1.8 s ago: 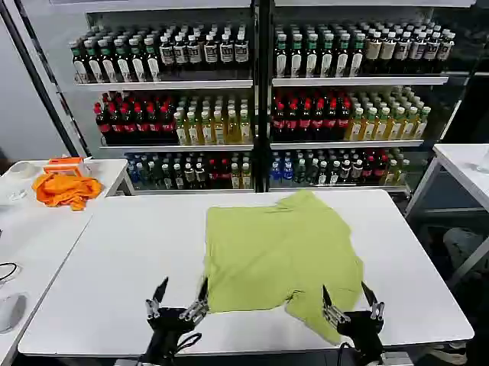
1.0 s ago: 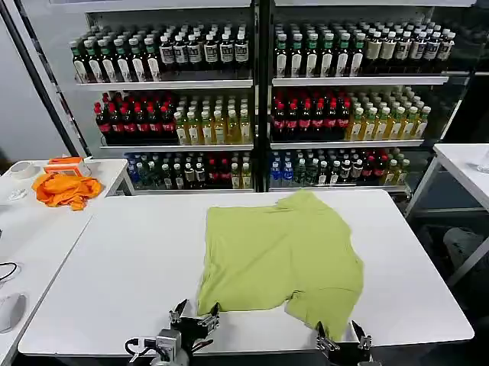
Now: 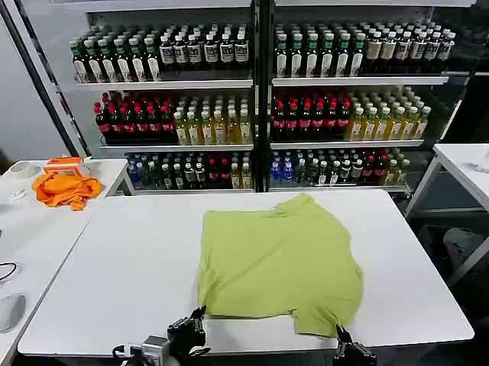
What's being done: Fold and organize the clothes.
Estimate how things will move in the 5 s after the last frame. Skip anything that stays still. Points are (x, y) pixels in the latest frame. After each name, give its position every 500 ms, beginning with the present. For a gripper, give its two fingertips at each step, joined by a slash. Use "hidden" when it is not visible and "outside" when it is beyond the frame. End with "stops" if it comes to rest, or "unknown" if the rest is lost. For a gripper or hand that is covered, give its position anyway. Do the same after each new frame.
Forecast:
light green T-shirt: (280, 265) (277, 259) (277, 250) (276, 249) (276, 249) (276, 249) (278, 253) (275, 271) (274, 276) stops
robot's left gripper: (204, 307)/(206, 307) (197, 293)/(198, 293) (201, 277)/(202, 277) (194, 265)/(220, 269) (188, 272)/(214, 275) (202, 280)/(202, 280) (202, 282)/(203, 282) (183, 300)/(207, 302) (158, 291)/(187, 295) (170, 247)/(195, 249) (182, 232)/(205, 235)
robot's right gripper: (340, 324)/(340, 324) (347, 293)/(347, 293) (340, 265)/(340, 265) (322, 258)/(349, 252) (333, 272)/(361, 268) (349, 286)/(349, 286) (351, 290)/(351, 290) (339, 311)/(368, 308) (342, 276)/(372, 272) (315, 227)/(339, 225) (308, 215)/(308, 215)

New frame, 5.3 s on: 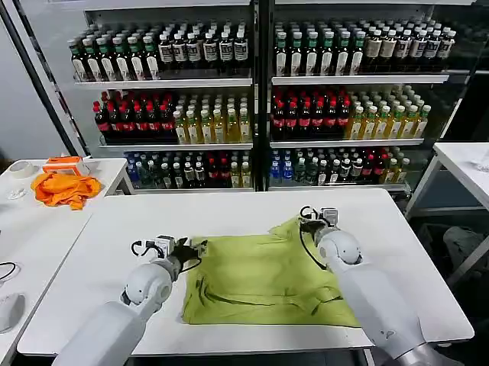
light green T-shirt: (274, 277) (274, 277) (274, 276) (274, 278) (274, 278) (274, 278) (274, 278) (274, 277) (275, 284) (274, 294) (273, 294)
robot's left gripper: (196, 238)/(199, 238) (200, 242)/(201, 242) (199, 234)/(199, 234) (198, 240)/(198, 240) (200, 244)/(201, 244) (201, 245)/(201, 245) (200, 240)/(200, 240) (196, 241)/(197, 241) (191, 252)/(191, 252) (187, 271)/(187, 271) (174, 278)/(199, 282)
robot's right gripper: (306, 219)/(306, 219) (302, 219)/(302, 219) (308, 212)/(308, 212) (305, 217)/(328, 214) (296, 213)/(317, 212) (304, 221)/(304, 221) (302, 220)/(302, 220) (311, 213)/(311, 213) (325, 228)/(325, 228) (336, 258)/(336, 258) (323, 274)/(350, 273)

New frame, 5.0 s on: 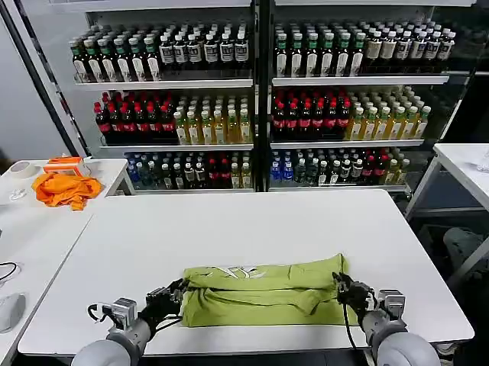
light green T-shirt: (273, 294) (273, 294) (273, 294) (273, 294) (273, 294) (223, 290) (192, 283) (209, 282) (217, 282) stops
robot's left gripper: (174, 278)/(199, 282) (170, 280)/(197, 282) (185, 284)/(211, 281) (199, 287)/(199, 287) (198, 289)/(198, 289) (160, 276)/(160, 276) (116, 245)/(116, 245) (183, 252)/(184, 251) (221, 260)/(242, 253) (228, 260)/(252, 258) (172, 269)/(196, 263)
robot's right gripper: (323, 274)/(350, 273) (330, 278)/(357, 277) (334, 286)/(362, 285) (335, 287)/(364, 287) (337, 287)/(366, 288) (337, 284)/(366, 284) (339, 283)/(368, 283) (340, 283)/(369, 283) (340, 283)/(369, 282) (339, 281)/(368, 281) (337, 279)/(366, 279)

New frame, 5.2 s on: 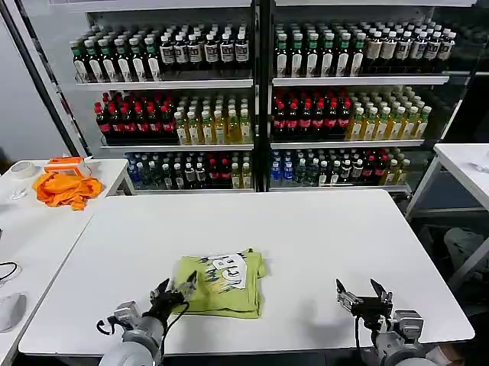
light green T-shirt: (219, 284) (222, 284) (223, 284) (193, 274) (117, 249) (162, 249) (214, 249) (266, 249) (272, 254) stops
robot's left gripper: (169, 274)/(192, 267) (192, 275)/(192, 274) (193, 272)/(193, 272) (178, 263)/(178, 262) (103, 231)/(103, 231) (166, 238)/(166, 238) (246, 242)/(247, 242) (281, 230)/(306, 235) (249, 215)/(276, 217) (180, 232)/(209, 231) (156, 247)/(188, 247)
robot's right gripper: (338, 280)/(367, 279) (342, 280)/(371, 280) (342, 280)/(371, 281) (343, 278)/(373, 279) (339, 275)/(368, 275) (341, 275)/(370, 275) (342, 271)/(372, 271) (340, 266)/(369, 265) (335, 253)/(364, 251) (335, 251)/(366, 248) (340, 253)/(371, 250)

